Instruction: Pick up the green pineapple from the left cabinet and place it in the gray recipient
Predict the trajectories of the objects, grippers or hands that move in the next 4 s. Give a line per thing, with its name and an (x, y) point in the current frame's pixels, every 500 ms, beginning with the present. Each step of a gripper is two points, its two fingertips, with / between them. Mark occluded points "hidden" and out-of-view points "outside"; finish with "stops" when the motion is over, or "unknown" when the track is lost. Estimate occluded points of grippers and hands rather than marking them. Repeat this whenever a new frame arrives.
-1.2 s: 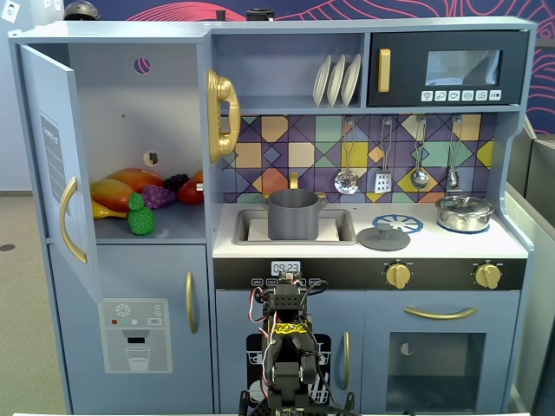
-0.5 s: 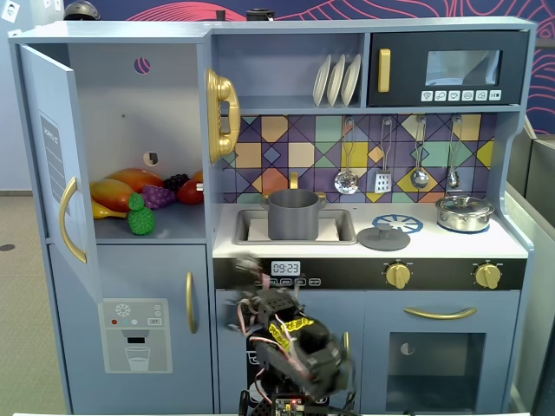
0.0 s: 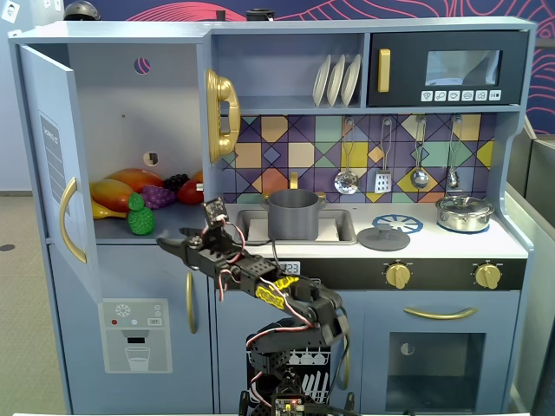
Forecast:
green toy pineapple: (140, 216) (140, 216) (138, 213) (136, 209) (202, 184) hidden hidden hidden hidden
robot gripper: (157, 241)/(180, 231) (131, 231)/(166, 217) (122, 225)/(156, 212) (118, 219)/(149, 209) (186, 192)/(215, 185) (263, 175)/(289, 174) (284, 197)/(306, 197) (285, 234)/(301, 234) (287, 271)/(297, 271)

